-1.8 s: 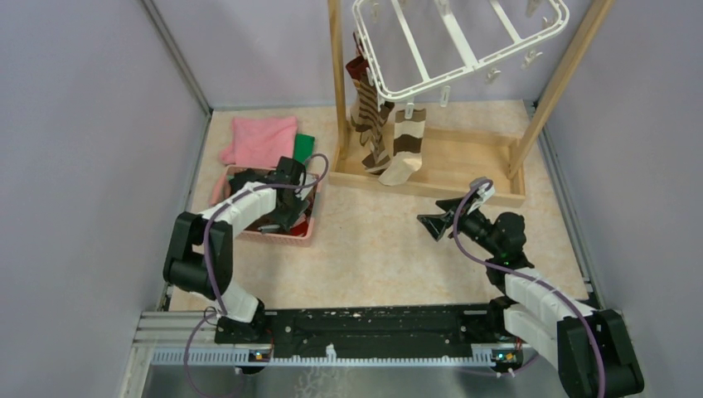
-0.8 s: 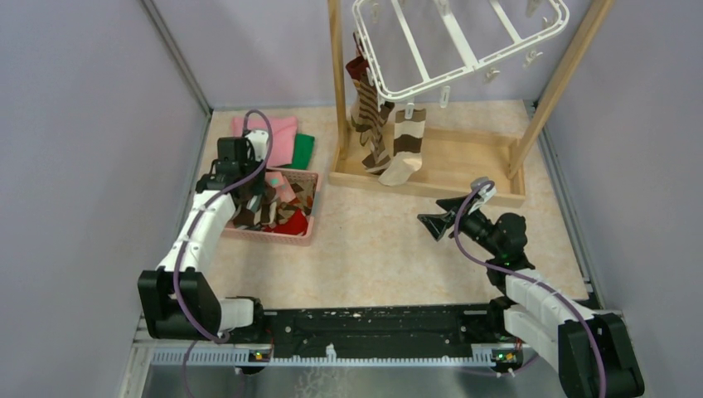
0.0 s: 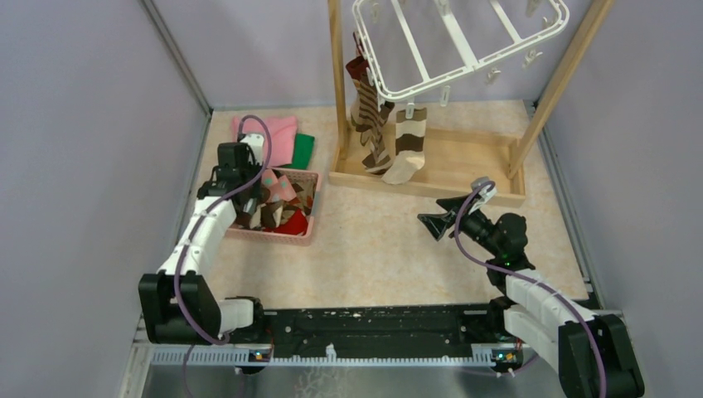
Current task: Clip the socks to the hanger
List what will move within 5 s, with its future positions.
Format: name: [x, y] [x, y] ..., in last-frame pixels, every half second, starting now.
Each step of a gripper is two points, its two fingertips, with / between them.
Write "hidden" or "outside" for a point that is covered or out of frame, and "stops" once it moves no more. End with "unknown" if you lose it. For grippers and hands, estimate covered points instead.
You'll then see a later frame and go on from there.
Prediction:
brown and cream striped sock: hidden hidden hidden hidden hidden hidden hidden hidden hidden [277, 192] [296, 167]
robot's left gripper: [251, 186]/[254, 186] [240, 187]/[254, 187] [243, 166]/[261, 168] [296, 193]/[304, 195] [286, 214]/[297, 216] [283, 209]/[294, 212] [284, 209]/[294, 212] [281, 214]/[286, 215] [284, 201]/[284, 201] [276, 163]/[276, 163] [281, 131]/[281, 131]

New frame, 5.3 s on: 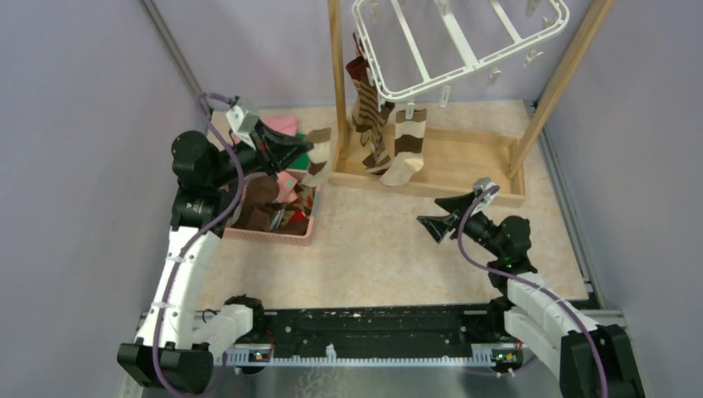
brown and cream striped sock: [316, 157] [361, 239] [366, 240] [371, 242] [371, 244] [387, 249] [387, 249] [381, 246] stops
robot's left gripper: [312, 142]/[312, 142] [351, 216]/[351, 216] [360, 231]/[360, 231] [362, 228]/[362, 228] [361, 211]/[366, 237] [359, 208]/[364, 240] [379, 226]/[378, 242] [377, 221]/[377, 221] stops
robot's right gripper: [418, 215]/[434, 199] [393, 221]/[402, 194] [376, 247]/[379, 215] [371, 243]/[374, 214] [375, 226]/[375, 225] [387, 227]/[387, 226] [387, 229]/[388, 228] [391, 236]/[397, 202] [442, 151]/[474, 123] [454, 123]/[467, 105] [444, 105]/[449, 90]

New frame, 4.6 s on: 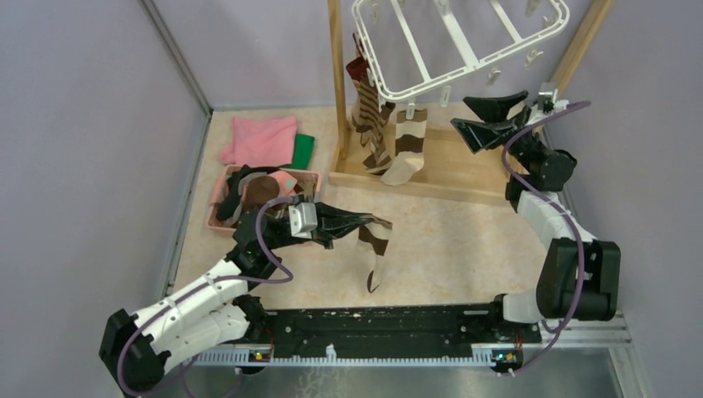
robot's right gripper: [454, 117]/[465, 98] [442, 101]/[447, 85] [432, 98]/[436, 81] [432, 100]/[438, 83] [434, 101]/[444, 80] [435, 96]/[446, 75] [438, 91]/[447, 73] [438, 91]/[445, 75] [439, 88]/[446, 73] [438, 91]/[445, 73] [434, 93]/[440, 75]

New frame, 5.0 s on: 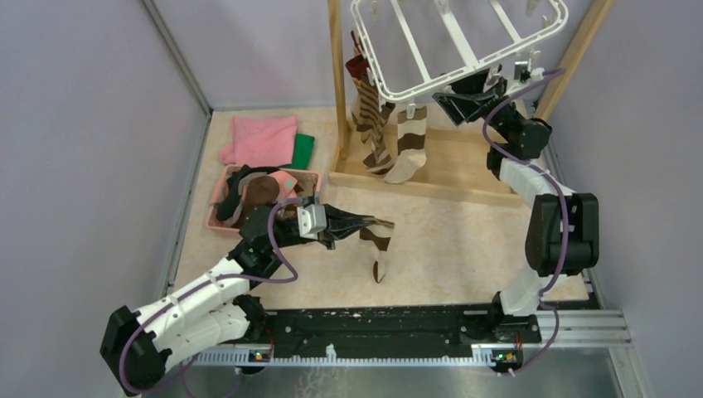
robot's right gripper: [434, 93]/[440, 75] [434, 93]/[439, 76] [438, 106]/[447, 83] [437, 104]/[449, 78] [445, 112]/[466, 79] [446, 107]/[462, 81] [445, 106]/[459, 82] [444, 114]/[454, 89] [444, 112]/[455, 88] [446, 108]/[459, 85] [448, 103]/[463, 79]

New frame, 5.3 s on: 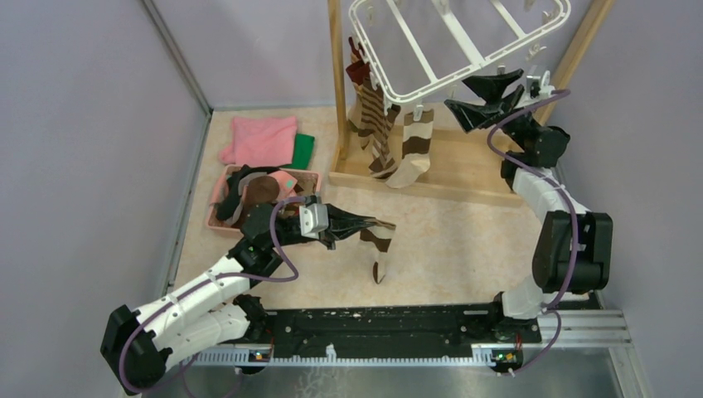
brown and cream striped sock: [379, 246] [379, 246] [379, 246] [379, 246] [379, 246] [380, 244] [385, 235] [391, 217] [395, 217] [398, 220] [399, 226]
robot's left gripper: [376, 221]/[376, 221] [376, 221]/[376, 221] [376, 221]/[376, 221] [376, 221]/[376, 221] [376, 221]/[376, 221] [377, 219]/[377, 219] [384, 207]/[384, 207] [389, 192]/[389, 192] [394, 190]/[394, 190] stops
robot's right gripper: [447, 98]/[461, 76] [446, 93]/[456, 73] [445, 91]/[451, 73] [444, 90]/[450, 70] [443, 96]/[450, 74] [444, 119]/[459, 92] [433, 161]/[450, 138] [421, 206]/[432, 179] [407, 206]/[417, 183] [406, 208]/[413, 189] [406, 203]/[407, 198]

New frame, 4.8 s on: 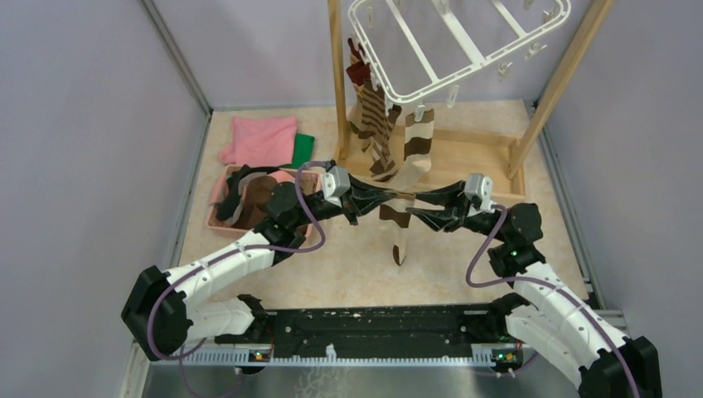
brown and cream striped sock: [398, 223] [403, 230] [407, 237] [421, 218] [441, 203] [455, 198] [459, 198] stops
robot's left gripper: [395, 193]/[395, 193] [395, 194]/[395, 194] [403, 186]/[406, 195] [384, 166]/[395, 193] [408, 148]/[418, 172] [433, 130]/[450, 158] [442, 106]/[465, 134] [434, 93]/[462, 116] [427, 87]/[455, 108] [424, 87]/[447, 106] [417, 81]/[436, 98]
robot's right gripper: [406, 206]/[410, 194] [406, 209]/[406, 208] [408, 217]/[408, 216] [426, 203]/[426, 202] [451, 184]/[452, 184] [465, 178]/[466, 177] stops

